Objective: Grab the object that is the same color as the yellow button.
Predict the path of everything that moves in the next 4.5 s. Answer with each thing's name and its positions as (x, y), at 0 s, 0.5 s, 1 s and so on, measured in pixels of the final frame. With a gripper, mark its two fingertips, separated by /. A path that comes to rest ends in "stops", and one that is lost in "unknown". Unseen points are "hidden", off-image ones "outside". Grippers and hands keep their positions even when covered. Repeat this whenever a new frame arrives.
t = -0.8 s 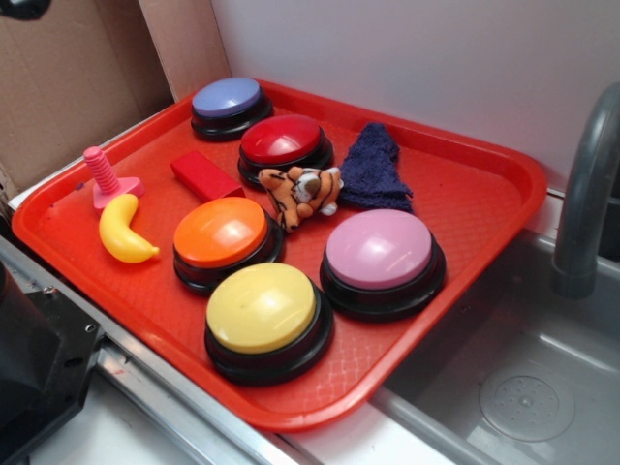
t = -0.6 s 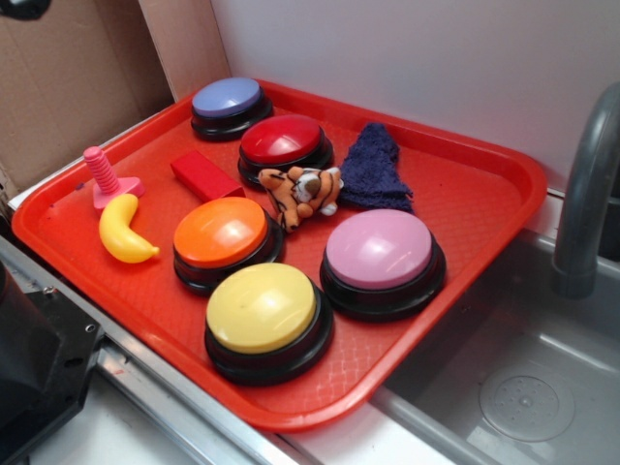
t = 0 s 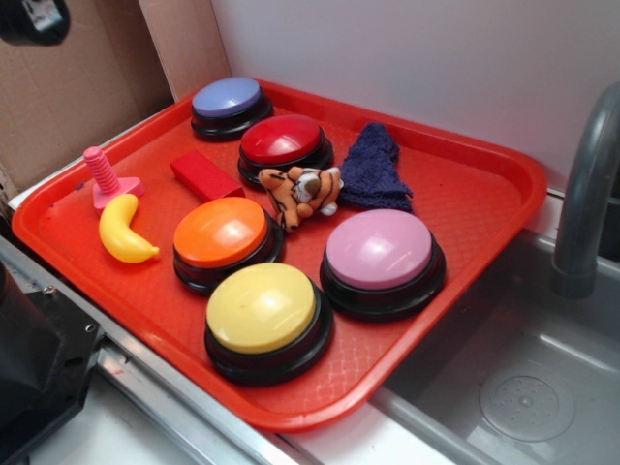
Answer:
yellow toy banana: (122, 232) (122, 232) (122, 232) (122, 232) (122, 232) (123, 232) (123, 229) (118, 206) (101, 133) (105, 111)
robot's right gripper: outside/(52, 42) (2, 96)/(82, 79) (46, 146)/(129, 127) (69, 186)/(146, 165) (83, 213)/(154, 191) (98, 239)/(166, 217) (111, 244)/(165, 226) (110, 219)/(155, 209) (109, 134)/(153, 135) (121, 117)/(159, 125)

